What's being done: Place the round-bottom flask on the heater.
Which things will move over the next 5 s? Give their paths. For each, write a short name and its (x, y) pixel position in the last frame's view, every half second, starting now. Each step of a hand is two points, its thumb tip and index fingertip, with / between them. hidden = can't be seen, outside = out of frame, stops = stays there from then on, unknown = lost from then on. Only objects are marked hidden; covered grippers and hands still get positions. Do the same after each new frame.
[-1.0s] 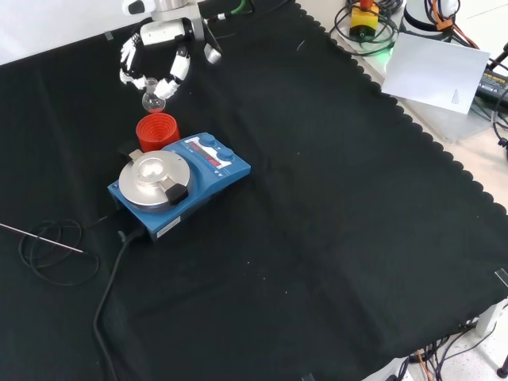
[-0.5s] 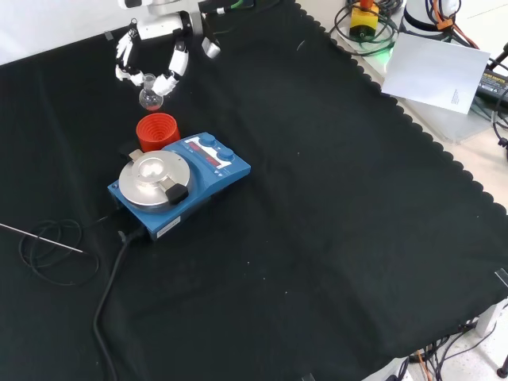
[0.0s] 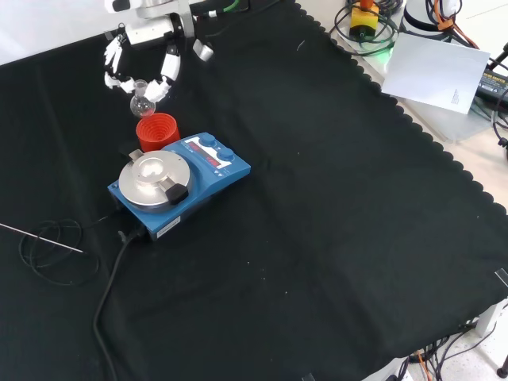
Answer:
clear round-bottom flask: (142, 101) (144, 120) (145, 130) (147, 141) (148, 152) (149, 157) (150, 162) stops
white five-fingered robot hand: (148, 96)/(133, 87) (152, 115)/(133, 107) (153, 125)/(135, 118) (155, 135)/(137, 129) (156, 145)/(138, 141) (157, 150)/(139, 146) (159, 155)/(140, 152) (157, 156)/(139, 152) (156, 152)/(127, 152) (158, 146)/(129, 145) (169, 134)/(139, 132)

